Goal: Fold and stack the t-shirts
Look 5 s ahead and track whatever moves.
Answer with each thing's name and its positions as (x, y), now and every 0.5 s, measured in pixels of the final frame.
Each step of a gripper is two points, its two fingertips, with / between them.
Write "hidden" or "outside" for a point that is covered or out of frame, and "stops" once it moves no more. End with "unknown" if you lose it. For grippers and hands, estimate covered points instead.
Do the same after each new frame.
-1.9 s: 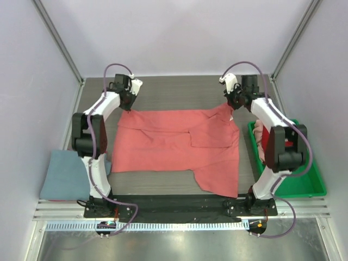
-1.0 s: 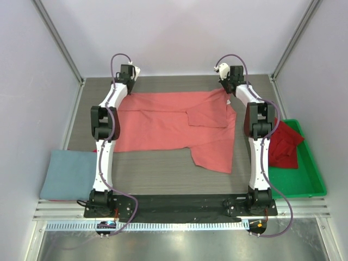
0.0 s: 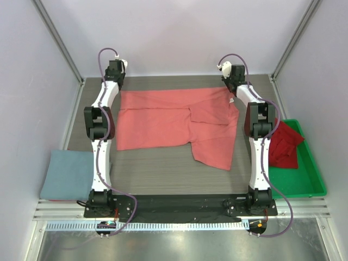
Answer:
robot's left gripper: (106, 83)/(114, 86) (122, 91)/(122, 91) (125, 93)/(125, 93) (126, 90)/(126, 90) (110, 69)/(118, 70) (117, 123)/(126, 126) (115, 125)/(127, 129) (112, 128)/(123, 131) (113, 133)/(122, 134) (114, 141)/(122, 142) (117, 145)/(118, 145)
robot's right gripper: (231, 87)/(235, 84) (230, 83)/(238, 79) (221, 83)/(229, 78) (222, 84)/(230, 79) (227, 98)/(233, 90) (232, 164)/(230, 154) (230, 170)/(225, 160) (228, 169)/(226, 165) (228, 166)/(228, 166) (229, 164)/(229, 164) (230, 164)/(230, 164)

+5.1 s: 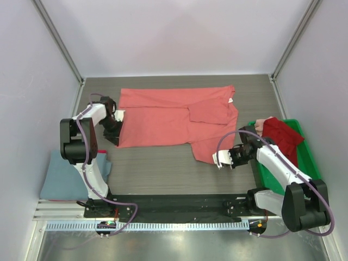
coral pink t-shirt: (182, 120) (181, 116) (180, 111) (178, 108) (177, 105) stops
robot's left gripper: (118, 145)/(118, 145) (120, 130)/(120, 130) (121, 111)/(121, 111) (121, 105)/(121, 105) (119, 106)/(119, 106) (111, 97)/(117, 98) (129, 111)/(132, 112) (127, 113)/(129, 113) (126, 114)/(129, 114) (121, 110)/(126, 114) (120, 118)/(124, 123)
robot's right gripper: (230, 161)/(230, 161) (232, 130)/(232, 130) (230, 103)/(230, 103) (229, 87)/(229, 87) (225, 83)/(225, 83) (218, 77)/(224, 72) (208, 98)/(212, 93) (205, 105)/(209, 100) (199, 75)/(204, 71) (206, 96)/(212, 91) (207, 99)/(213, 94)

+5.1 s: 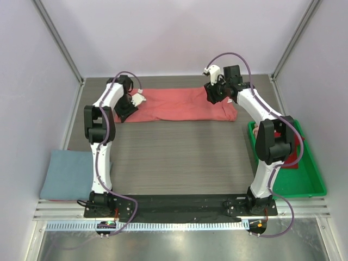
coral pink t-shirt: (177, 104) (174, 112) (172, 120) (171, 125) (170, 126) (172, 130) (177, 130) (181, 129) stops
robot's left gripper: (120, 118)/(123, 122) (121, 138)/(121, 138) (135, 158)/(135, 158) (152, 171)/(152, 176) (148, 162)/(149, 166) (150, 170)/(151, 174) (171, 177)/(173, 181) (191, 169)/(193, 173) (167, 119)/(178, 128) (146, 158)/(157, 155) (149, 174)/(159, 170)
robot's right gripper: (207, 100)/(213, 95) (212, 102)/(217, 98) (213, 107)/(218, 103) (201, 93)/(206, 89) (206, 91)/(211, 87) (204, 99)/(209, 95) (198, 90)/(203, 87) (192, 86)/(198, 82) (209, 79)/(218, 77) (205, 150)/(212, 152) (205, 168)/(212, 172)

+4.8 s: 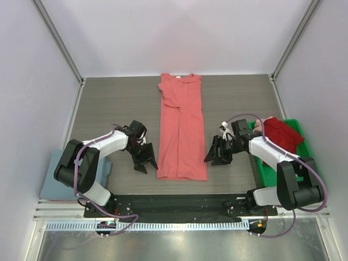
coral pink t-shirt: (182, 128) (182, 128) (182, 128) (182, 128) (182, 122) (182, 112) (182, 107) stops
robot's left gripper: (148, 172)/(157, 168) (153, 171)/(160, 167) (156, 173)/(160, 171) (158, 172)/(158, 172) (161, 146)/(161, 146) (158, 122)/(158, 122) (162, 110)/(162, 110) (156, 106)/(163, 104) (155, 130)/(161, 127) (160, 133)/(166, 130) (161, 135)/(167, 131)
robot's right gripper: (205, 161)/(211, 164) (202, 174)/(209, 179) (200, 175)/(207, 179) (201, 174)/(201, 174) (204, 155)/(204, 155) (204, 126)/(204, 126) (201, 115)/(201, 115) (199, 106)/(206, 109) (208, 129)/(215, 134) (204, 129)/(209, 134) (201, 129)/(206, 135)

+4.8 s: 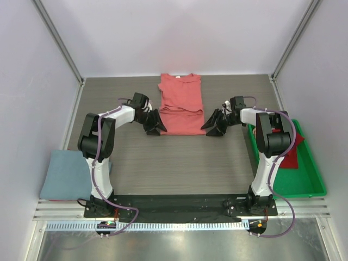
coral pink t-shirt: (182, 105) (182, 105) (182, 105) (185, 110) (185, 108) (185, 106) (185, 104) (185, 103) (185, 103) (187, 103) (189, 122)
robot's left gripper: (161, 134)/(166, 131) (163, 135)/(165, 134) (163, 131)/(164, 131) (168, 123)/(168, 123) (163, 125)/(163, 125) (164, 84)/(170, 83) (154, 91)/(164, 89) (156, 104)/(163, 101) (156, 112)/(163, 109) (146, 97)/(152, 94) (145, 100)/(152, 98)
robot's right gripper: (201, 129)/(206, 135) (202, 133)/(204, 135) (202, 131)/(202, 131) (206, 128)/(206, 128) (207, 129)/(207, 129) (204, 80)/(208, 84) (200, 83)/(205, 86) (198, 89)/(203, 91) (183, 94)/(187, 95) (185, 106)/(189, 105) (188, 126)/(191, 123)

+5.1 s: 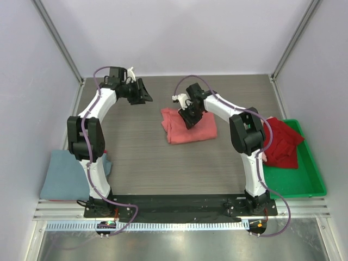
coral pink t-shirt: (190, 126) (190, 126) (190, 126) (190, 126) (190, 126) (190, 126) (189, 126) (190, 126) (190, 125) (185, 119) (182, 119)
robot's left gripper: (146, 102)/(152, 99) (158, 109)/(166, 108) (163, 110)/(170, 110) (166, 112)/(171, 112) (168, 114)/(172, 115) (170, 115)/(171, 115) (170, 114)/(170, 114) (171, 116)/(171, 116) (168, 120)/(168, 120) (160, 108)/(160, 108) (145, 109)/(158, 112)
robot's right gripper: (188, 128)/(191, 125) (203, 104)/(210, 102) (212, 111)/(217, 110) (212, 111)/(217, 110) (210, 112)/(214, 112) (207, 114)/(209, 114) (205, 111)/(206, 111) (207, 103)/(208, 103) (205, 104)/(205, 103) (192, 98)/(194, 95) (195, 92)/(199, 89)

